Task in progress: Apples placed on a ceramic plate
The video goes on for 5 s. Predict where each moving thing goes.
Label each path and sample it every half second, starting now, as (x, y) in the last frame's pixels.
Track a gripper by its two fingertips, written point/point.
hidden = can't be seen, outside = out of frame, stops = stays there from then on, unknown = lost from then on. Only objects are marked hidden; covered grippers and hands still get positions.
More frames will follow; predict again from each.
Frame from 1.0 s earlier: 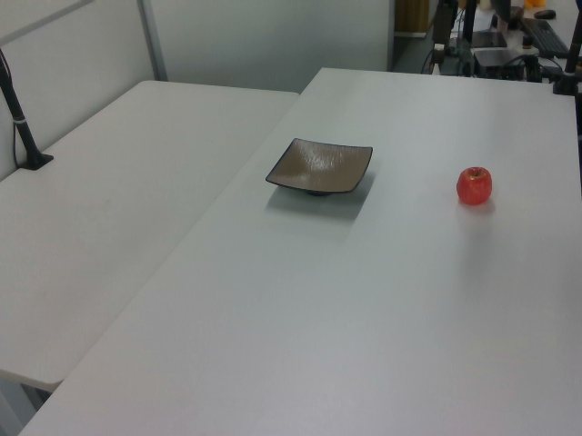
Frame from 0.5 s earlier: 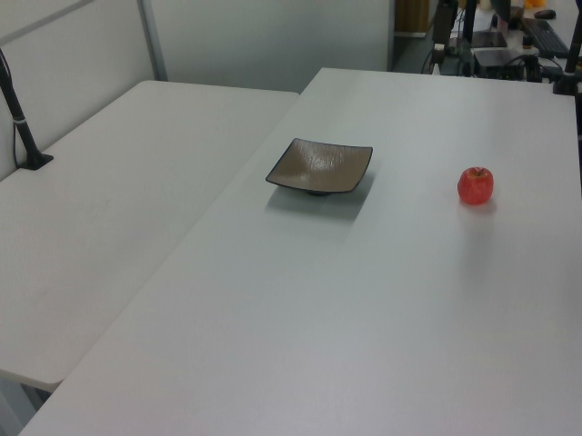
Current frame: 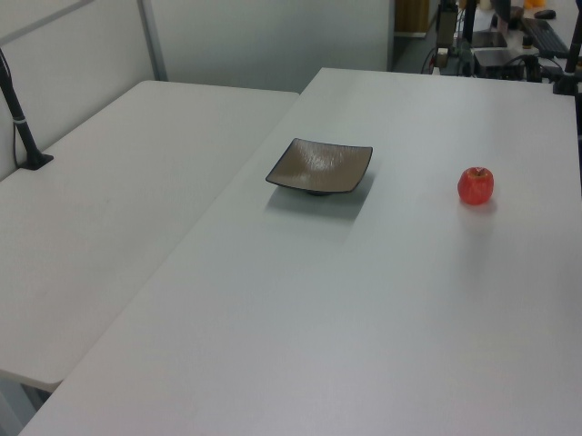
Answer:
red apple: (476, 186) (476, 186) (476, 186) (476, 186) (476, 186) (476, 186) (475, 186) (471, 171) (459, 106) (433, 77) (382, 94)
gripper: (440, 52)/(440, 67) (440, 66)/(454, 80) (461, 103)/(479, 115) (467, 137)/(489, 151) (465, 164)/(489, 184) (466, 177)/(491, 198) (470, 180)/(490, 197) (467, 167)/(485, 184) (458, 103)/(471, 117) (438, 68)/(448, 79) (384, 92)/(386, 105)

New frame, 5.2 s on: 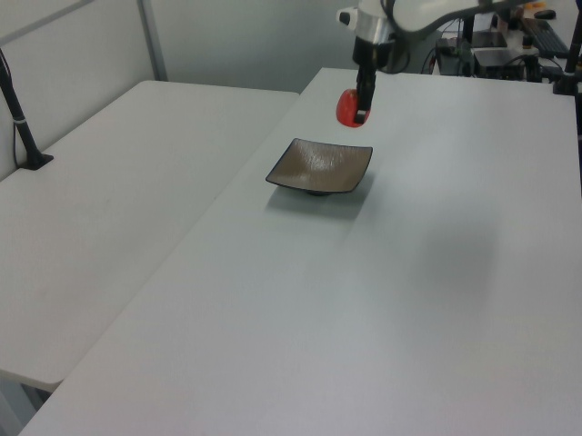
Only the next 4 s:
red apple: (353, 108) (327, 150) (320, 163) stops
gripper: (358, 108)/(358, 123) (332, 149)/(331, 166) (326, 159)/(324, 177) (327, 151)/(326, 175) (339, 110)/(327, 131) (388, 46)/(373, 64) (431, 29)/(412, 43) (447, 48)/(429, 64) (440, 52)/(431, 61)

